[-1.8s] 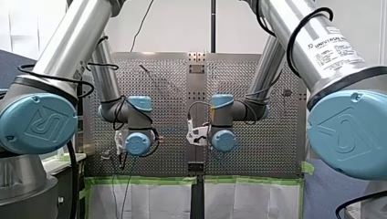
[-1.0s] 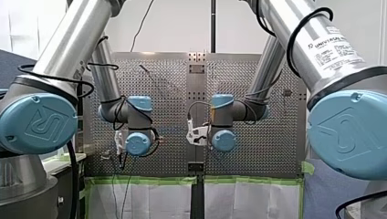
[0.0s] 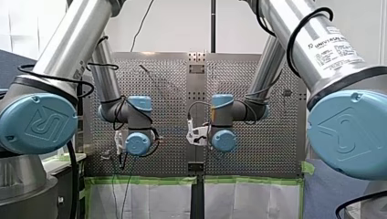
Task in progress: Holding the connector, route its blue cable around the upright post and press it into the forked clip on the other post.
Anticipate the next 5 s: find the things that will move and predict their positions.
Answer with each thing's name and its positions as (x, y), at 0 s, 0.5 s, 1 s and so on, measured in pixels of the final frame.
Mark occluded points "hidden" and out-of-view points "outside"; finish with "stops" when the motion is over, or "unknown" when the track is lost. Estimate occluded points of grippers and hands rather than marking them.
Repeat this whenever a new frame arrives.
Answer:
thin blue cable with connector: (137, 154) (137, 154) (137, 154) (137, 154) (138, 153) (140, 153) (140, 149) (139, 142) (137, 135) (135, 124) (130, 109)
robot's left gripper: (152, 134) (152, 134) (152, 134) (152, 134) (152, 134) (154, 134) (159, 134) (160, 130) (157, 112) (150, 96) (146, 72)
robot's right gripper: (208, 129) (207, 129) (208, 129) (207, 129) (208, 129) (209, 132) (215, 142) (213, 135) (209, 118) (207, 94) (204, 74)

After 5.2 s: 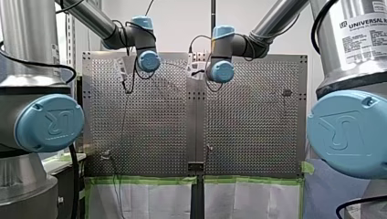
thin blue cable with connector: (127, 103) (116, 91) (115, 86) (115, 85) (115, 86) (114, 88) (115, 90) (117, 92) (122, 93) (126, 93) (129, 93)
robot's left gripper: (141, 61) (131, 50) (130, 56) (124, 48) (124, 50) (125, 62) (126, 70) (129, 77) (131, 85) (132, 85) (133, 89)
robot's right gripper: (204, 71) (199, 67) (199, 54) (201, 55) (201, 55) (201, 62) (201, 65) (200, 78) (199, 96) (197, 118) (197, 136)

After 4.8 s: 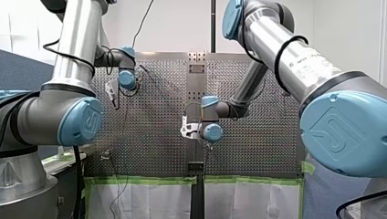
robot's right gripper: (196, 129) (197, 147) (202, 167) (209, 186) (215, 182) (219, 168) (223, 169) (227, 162) (234, 163) (236, 161) (233, 159)

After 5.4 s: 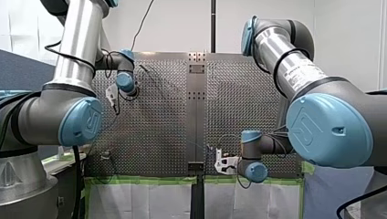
thin blue cable with connector: (131, 90) (130, 90) (129, 90) (129, 90) (129, 90) (129, 88) (129, 85) (129, 83) stops
robot's left gripper: (132, 92) (128, 93) (121, 93) (118, 94) (115, 94) (118, 91) (118, 90) (119, 87) (120, 67) (125, 39) (137, 47)

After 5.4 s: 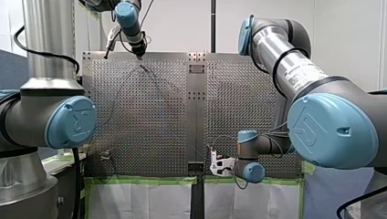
robot's left gripper: (141, 54) (138, 54) (132, 53) (132, 53) (146, 55) (157, 65) (160, 73) (162, 71) (161, 77) (159, 80) (158, 92)

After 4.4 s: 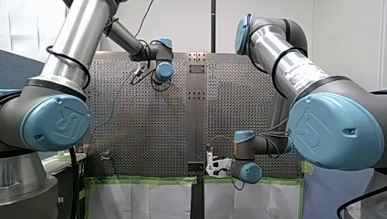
robot's left gripper: (159, 80) (158, 89) (158, 99) (159, 111) (159, 121) (162, 131) (163, 134) (168, 148) (178, 155) (184, 162) (188, 162)

